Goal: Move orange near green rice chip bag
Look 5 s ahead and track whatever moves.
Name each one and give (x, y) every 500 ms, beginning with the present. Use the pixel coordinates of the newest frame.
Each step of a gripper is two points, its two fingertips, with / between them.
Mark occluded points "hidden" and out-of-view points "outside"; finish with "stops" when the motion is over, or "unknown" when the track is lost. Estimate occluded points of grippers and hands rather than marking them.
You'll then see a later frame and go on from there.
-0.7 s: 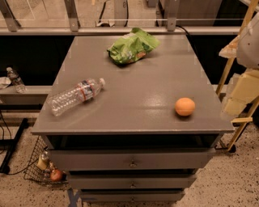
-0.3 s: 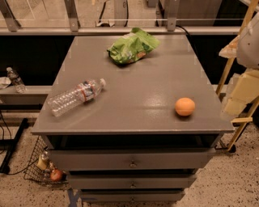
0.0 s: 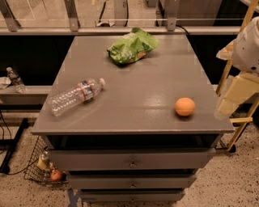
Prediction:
orange: (185, 107) (185, 107) (185, 107) (185, 107) (185, 107) (183, 107) (185, 97) (183, 97) (183, 83) (181, 63) (174, 49)
robot gripper with yellow fingers: (219, 116)/(218, 56) (208, 119)/(212, 65) (200, 122)/(204, 75) (192, 124)/(196, 85) (185, 127)/(188, 95) (181, 118)/(183, 100) (182, 108)/(184, 91) (180, 109)/(182, 91) (180, 93)/(183, 78) (177, 72)/(181, 59) (170, 57)/(174, 46)

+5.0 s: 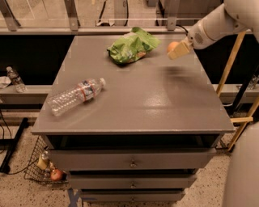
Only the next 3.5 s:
orange: (174, 49) (165, 49) (158, 52) (153, 56) (151, 57) (150, 58) (150, 58) (148, 58)
robot gripper with yellow fingers: (170, 57)/(174, 46) (161, 57)/(165, 46) (154, 59)/(158, 49) (148, 63)/(153, 53) (146, 65)/(151, 55) (145, 65)/(150, 55) (144, 66)/(150, 55) (140, 68)/(149, 49)

